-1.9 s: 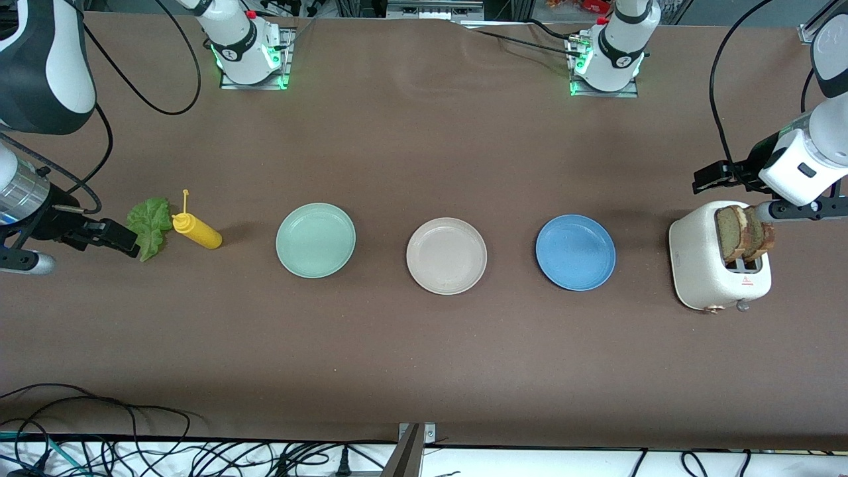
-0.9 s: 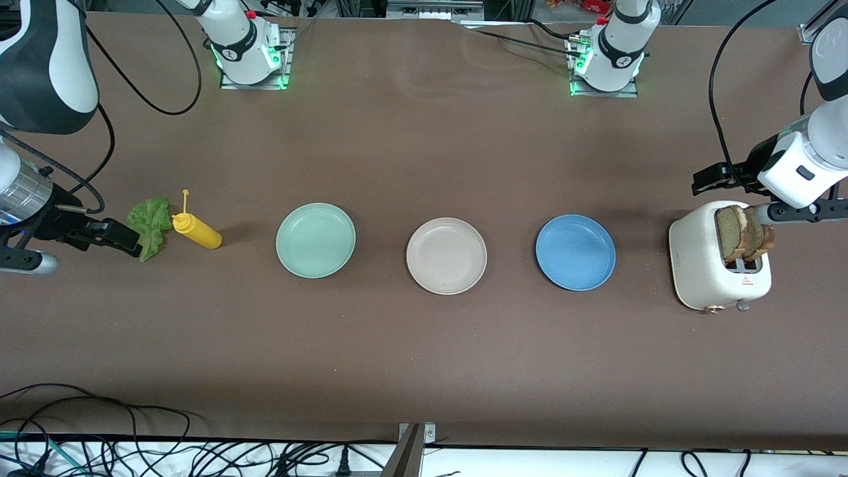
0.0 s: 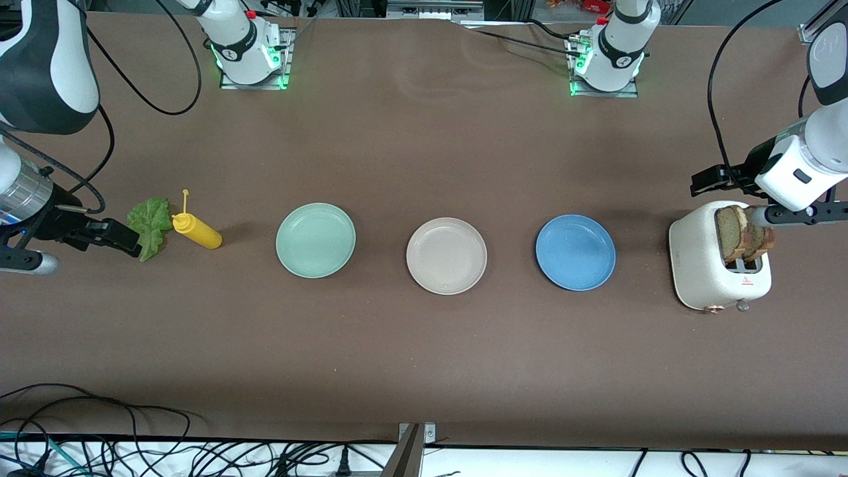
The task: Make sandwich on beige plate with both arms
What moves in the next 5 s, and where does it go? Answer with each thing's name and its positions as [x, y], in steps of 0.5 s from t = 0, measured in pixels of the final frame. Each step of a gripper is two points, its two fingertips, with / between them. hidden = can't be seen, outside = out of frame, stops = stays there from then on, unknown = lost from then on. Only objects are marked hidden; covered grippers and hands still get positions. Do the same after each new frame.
robot's left gripper: [694, 191]/[742, 189] [694, 191]/[742, 189] [694, 191]/[742, 189] [694, 191]/[742, 189] [695, 195]/[743, 192] [714, 225]/[759, 223] [712, 238]/[755, 238] [714, 239]/[756, 239] [707, 242]/[748, 242] [713, 239]/[752, 240] [725, 239]/[740, 240]

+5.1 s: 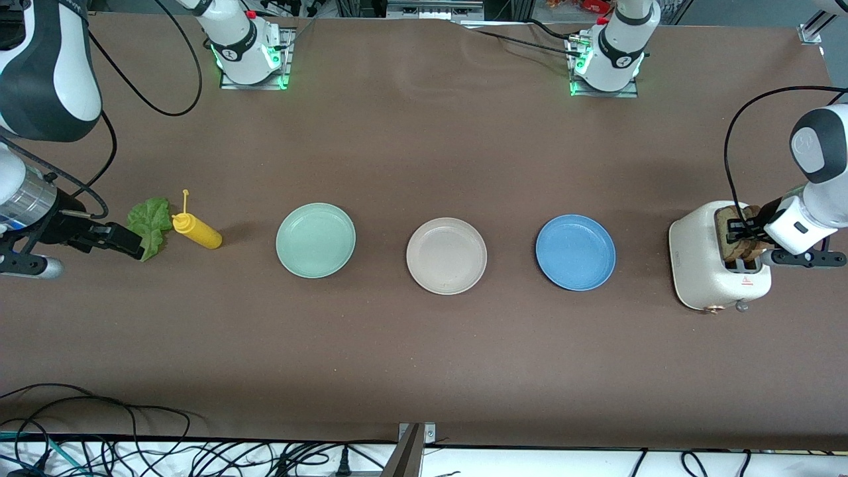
brown bread slice: [731, 235] [731, 233] [740, 227] [627, 219] [519, 218] [464, 224] [447, 231] [439, 239] [440, 247] [443, 253] [449, 255]
robot's left gripper: [728, 239]/[736, 240] [727, 238]/[734, 239] [750, 227]/[755, 228] [637, 222]/[641, 224] [521, 221]/[524, 223] [451, 229]/[454, 231] [441, 235]/[443, 237] [442, 244]/[445, 245] [437, 248]/[448, 251] [437, 250]/[463, 260] [454, 256]/[481, 268]
robot's right gripper: [91, 248]/[138, 255] [91, 249]/[138, 255] [94, 249]/[141, 255] [96, 249]/[143, 255] [95, 250]/[142, 256] [64, 248]/[109, 257] [56, 249]/[98, 259] [59, 257]/[99, 267] [85, 261]/[122, 270] [113, 260]/[148, 269] [140, 254]/[173, 262]

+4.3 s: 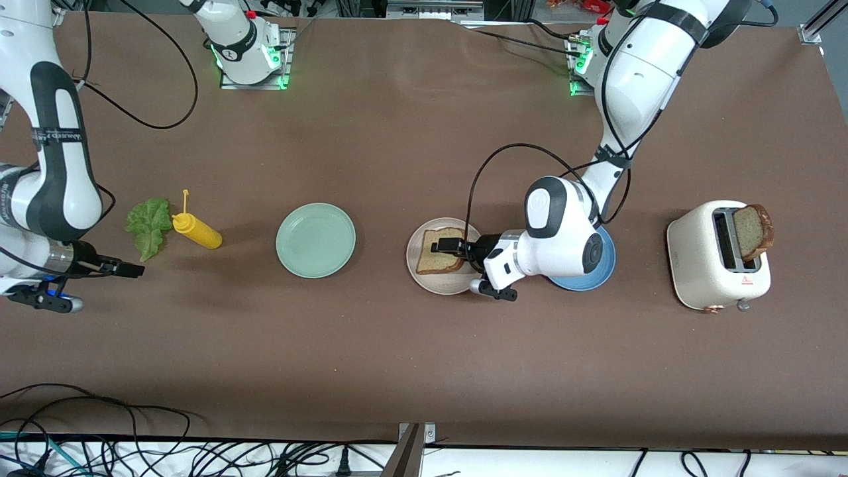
green lettuce leaf: [150, 225] [150, 225] [150, 225] [150, 225] [152, 224] [153, 222] [147, 223] [114, 227] [94, 231] [88, 233] [87, 233]
robot's left gripper: [433, 247]/[456, 255] [448, 256]/[474, 268] [471, 254]/[498, 267] [513, 249]/[544, 262] [564, 252]/[602, 261] [649, 262]/[691, 265] [687, 270]/[732, 270] stops
robot's right gripper: [104, 261]/[140, 270] [132, 257]/[165, 265] [146, 246]/[179, 252] [135, 240]/[170, 243] [138, 234]/[173, 236] [148, 231]/[164, 232] [150, 229]/[155, 229] [109, 233]/[113, 233] [85, 242]/[90, 243] [78, 246]/[83, 247] [77, 246]/[82, 246]

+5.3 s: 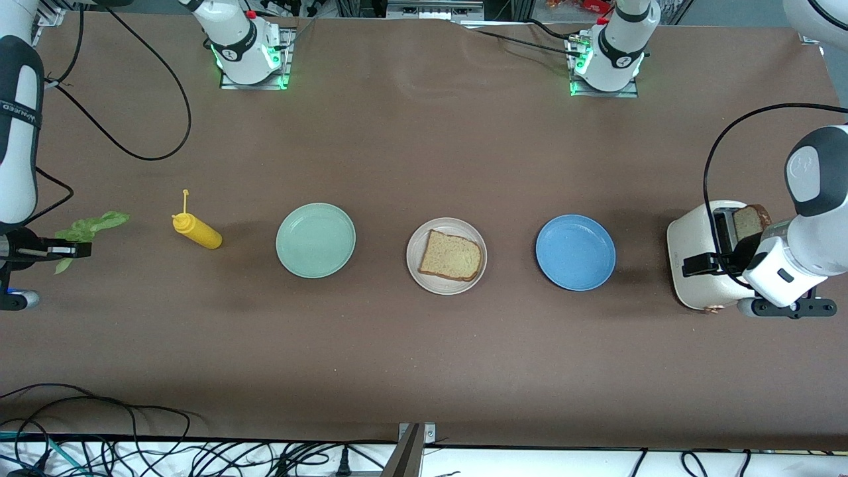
green lettuce leaf: [87, 233] [110, 240] [191, 243] [299, 252] [375, 271] [439, 285] [445, 276] [450, 262] [450, 254] [447, 257] [446, 260]
robot's right gripper: [78, 246]/[83, 246] [85, 250]/[91, 250] [173, 258]/[179, 258] [294, 261]/[299, 262] [389, 279]/[393, 281] [423, 293]/[425, 297] [425, 287]/[425, 291] [438, 260]/[439, 263] [434, 254]/[435, 257] [430, 244]/[436, 268] [421, 251]/[429, 278]

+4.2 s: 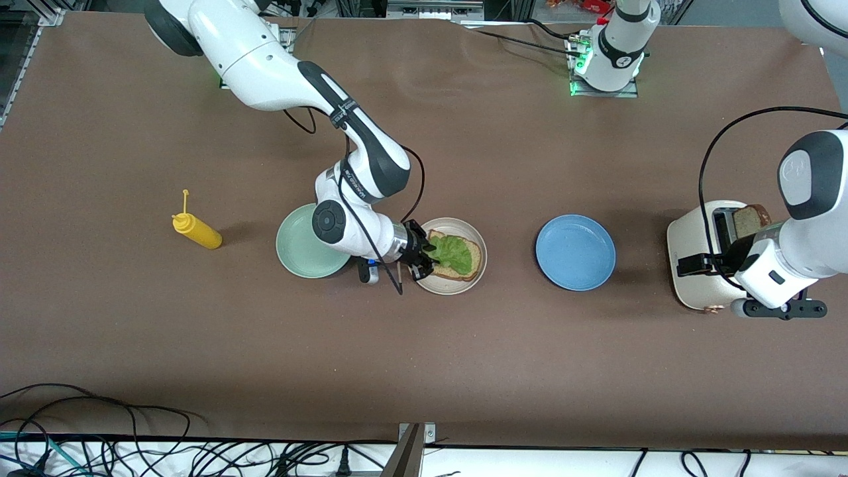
robot's right gripper: [433, 250]/[435, 261] [431, 246]/[436, 272] [393, 249]/[405, 274] [278, 238]/[308, 262] [169, 226]/[208, 235] [133, 233]/[157, 231] [141, 244]/[148, 225] [154, 249]/[156, 225] [153, 252]/[155, 223] [151, 257]/[154, 221] [158, 251]/[159, 212]

